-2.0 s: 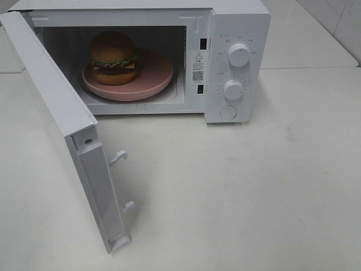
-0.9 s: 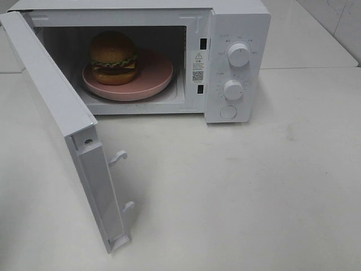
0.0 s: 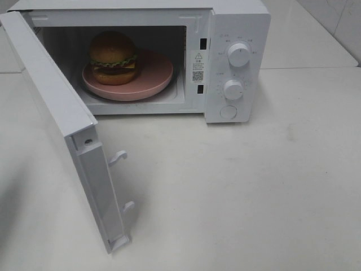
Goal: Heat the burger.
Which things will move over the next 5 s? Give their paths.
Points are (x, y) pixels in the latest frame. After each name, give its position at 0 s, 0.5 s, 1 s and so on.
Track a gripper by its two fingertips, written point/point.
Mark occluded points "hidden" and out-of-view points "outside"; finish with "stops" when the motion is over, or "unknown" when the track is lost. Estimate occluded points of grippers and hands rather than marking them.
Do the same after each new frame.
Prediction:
white microwave door: (67, 123) (74, 118) (81, 114) (103, 95) (112, 80) (113, 72) stops
left gripper: outside outside (59, 107)/(61, 113) (90, 94)/(93, 99) (122, 69)/(127, 73) (146, 55)/(150, 58) (163, 60)/(168, 63) (168, 82)/(173, 88) (156, 124)/(155, 133) (149, 150)/(144, 161) outside

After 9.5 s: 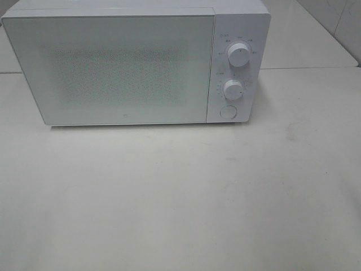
right gripper: outside (348, 78)/(352, 67) (318, 58)/(323, 49) (303, 60)/(309, 52) (278, 74)/(284, 68) (244, 91)/(252, 89) (225, 89)/(244, 90) (217, 89)/(244, 89) (217, 88)/(244, 88) (218, 86)/(245, 88) (225, 85)/(241, 89)

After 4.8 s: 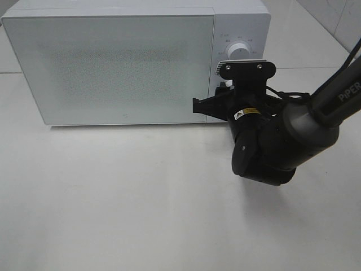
right gripper: (223, 86)/(242, 88) (227, 84)/(241, 91) (230, 81)/(239, 95) (232, 80)/(235, 98) (235, 80)/(230, 98) (237, 80)/(228, 98) (237, 80)/(228, 98) (238, 76)/(228, 101) (239, 74)/(235, 110) (239, 91)/(250, 108) (241, 119)/(257, 98)

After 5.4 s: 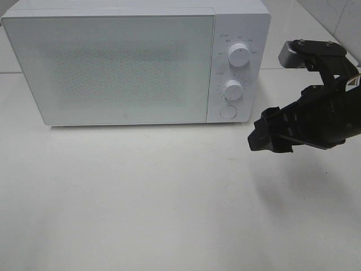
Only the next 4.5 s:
right gripper: (250, 147)/(255, 126) (305, 163)/(302, 150) (349, 158)/(342, 141) outside outside outside outside outside outside (318, 46)/(323, 35)

